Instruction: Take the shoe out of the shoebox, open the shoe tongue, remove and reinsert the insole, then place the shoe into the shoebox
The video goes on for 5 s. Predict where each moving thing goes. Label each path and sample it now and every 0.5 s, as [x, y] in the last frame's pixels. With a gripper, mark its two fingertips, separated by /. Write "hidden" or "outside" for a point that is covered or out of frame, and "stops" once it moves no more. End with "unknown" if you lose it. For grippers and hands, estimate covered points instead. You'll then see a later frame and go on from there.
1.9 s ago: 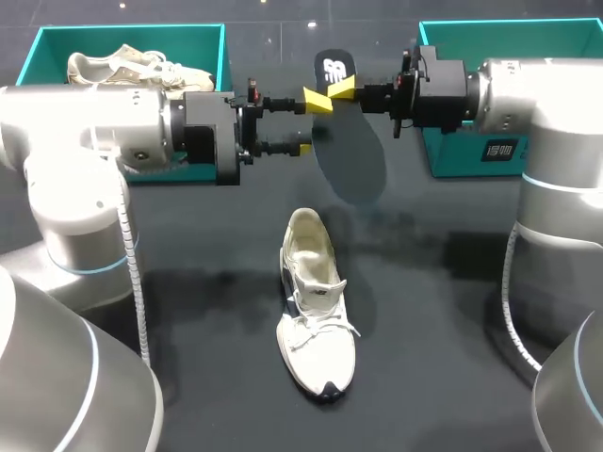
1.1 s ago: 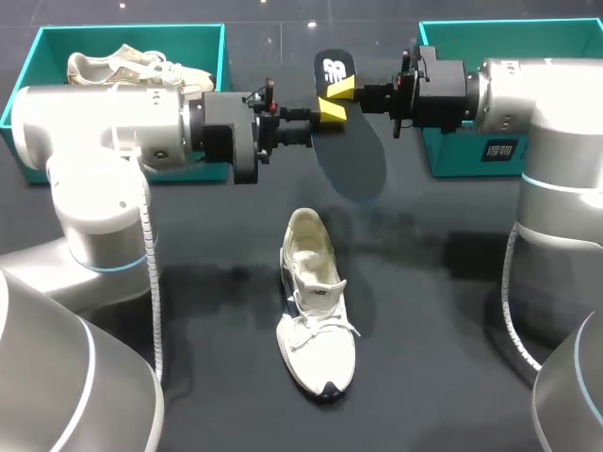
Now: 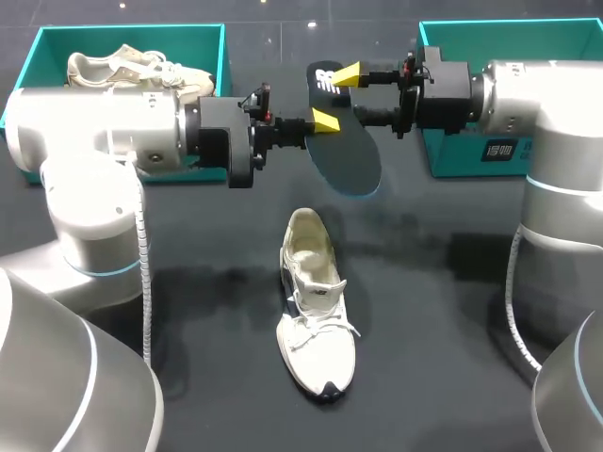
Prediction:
black and blue insole: [342, 132] [306, 139] [276, 138] [272, 119] [273, 93] [272, 89] [273, 98] [283, 120] [288, 143] [297, 153] [305, 161]
robot's left gripper: [337, 128]/[336, 131] [300, 135]/[300, 138] [272, 136]/[271, 140] [276, 128]/[275, 131] [272, 101]/[272, 104] [271, 94]/[270, 96] [272, 94]/[271, 94] [284, 112]/[283, 110] [288, 128]/[287, 126] [297, 139]/[297, 137] [305, 143]/[305, 141]
robot's right gripper: [332, 79]/[331, 107] [356, 79]/[352, 124] [369, 88]/[365, 132] [369, 88]/[365, 132] [369, 88]/[365, 132] [369, 88]/[365, 132] [369, 88]/[365, 132] [369, 88]/[365, 132] [369, 88]/[365, 132] [368, 77]/[377, 120] [375, 65]/[401, 108]

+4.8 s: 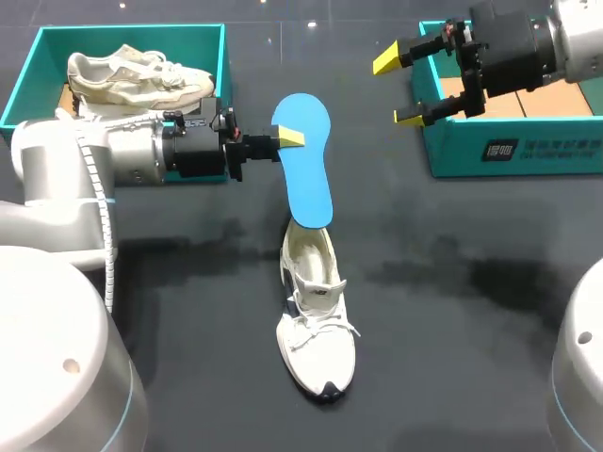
robot's right gripper: [372, 69]/[392, 112] [373, 58]/[410, 100] [339, 42]/[393, 76] [301, 42]/[366, 60] [268, 48]/[336, 54] [244, 63]/[313, 61] [259, 66]/[327, 68] [297, 66]/[365, 76] [322, 73]/[386, 93] [338, 89]/[393, 117] [350, 103]/[390, 138]

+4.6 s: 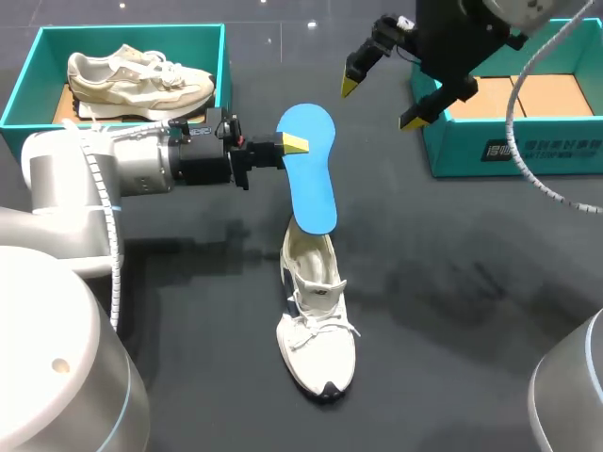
black and blue insole: [308, 167] [308, 167] [308, 167] [308, 167] [307, 161] [304, 139] [302, 114] [299, 101] [295, 93] [290, 90] [285, 91]
robot's left gripper: [308, 148]/[308, 146] [308, 148]/[308, 146] [308, 148]/[308, 146] [308, 148]/[308, 146] [308, 148]/[308, 146] [301, 126]/[301, 125] [302, 114]/[302, 114] [299, 110]/[299, 112] [292, 107]/[293, 109] [293, 106]/[293, 109] [286, 106]/[286, 109]
robot's right gripper: [342, 93]/[395, 121] [350, 105]/[387, 141] [350, 118]/[370, 158] [355, 132]/[363, 172] stops

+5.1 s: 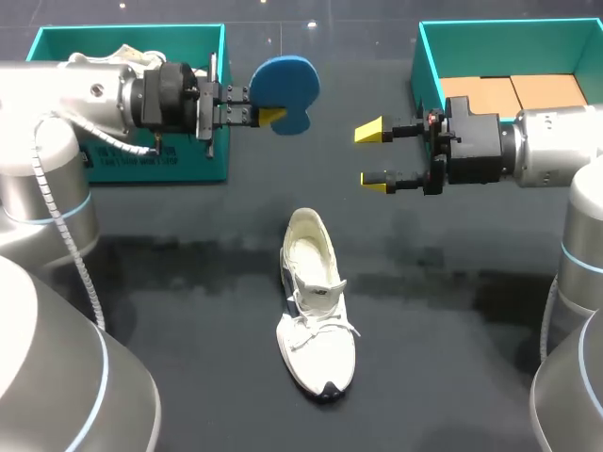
black and blue insole: [285, 91] [282, 127] [288, 126] [289, 139] [303, 148] [303, 148] [303, 148] [308, 148] stops
robot's left gripper: [286, 106]/[286, 110] [281, 131]/[281, 134] [288, 125]/[288, 128] [290, 136]/[290, 139] [303, 144]/[303, 146] [302, 144]/[302, 146] [304, 143]/[303, 145] [308, 143]/[308, 145] [308, 145]/[307, 147] stops
robot's right gripper: [354, 136]/[360, 175] [354, 136]/[360, 175] [354, 136]/[360, 175] [340, 134]/[346, 177] [332, 148]/[337, 185] [316, 149]/[323, 180] [311, 153]/[314, 170] [306, 158]/[308, 170] [305, 162]/[306, 171] [304, 164]/[305, 168] [304, 163]/[304, 165]

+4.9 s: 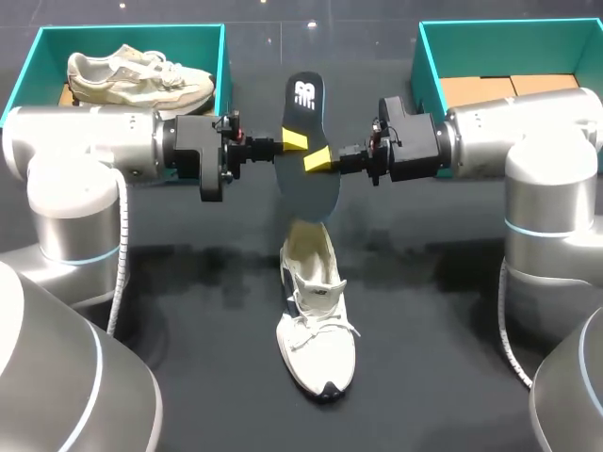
black and blue insole: [306, 152] [312, 151] [317, 153] [326, 150] [335, 147] [341, 144] [333, 150] [329, 147] [322, 152] [314, 156] [308, 160]
robot's left gripper: [306, 145]/[306, 148] [291, 130]/[283, 165] [266, 131]/[252, 183] [264, 138]/[248, 192] [240, 154]/[229, 211] [240, 162]/[233, 215] [237, 188]/[233, 236] [244, 206]/[239, 253] [254, 216]/[247, 262] [259, 226]/[251, 269] [267, 231]/[260, 273]
robot's right gripper: [303, 164]/[304, 166] [308, 165]/[309, 167] [314, 163]/[314, 164] [321, 160]/[322, 161] [339, 158]/[340, 159] [338, 154]/[339, 154] [329, 171]/[329, 172] [325, 171]/[325, 171] [317, 177]/[317, 177] [308, 182]/[308, 182] [304, 188]/[304, 188]

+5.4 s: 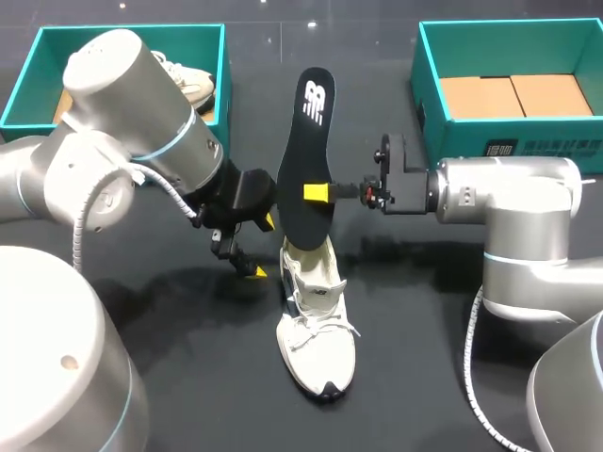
black and blue insole: [307, 163] [310, 166] [307, 165] [305, 158] [310, 165] [313, 173] [312, 183] [310, 194] [309, 205] [308, 215] [307, 226]
robot's right gripper: [303, 190]/[303, 190] [305, 193]/[305, 193] [304, 193]/[304, 192] [300, 186]/[300, 185] [305, 191]/[305, 190] [308, 199]/[308, 198] [304, 208]/[304, 207] [306, 221]/[306, 220] [308, 237]/[308, 237] [308, 251]/[308, 250] [306, 255]/[306, 254]

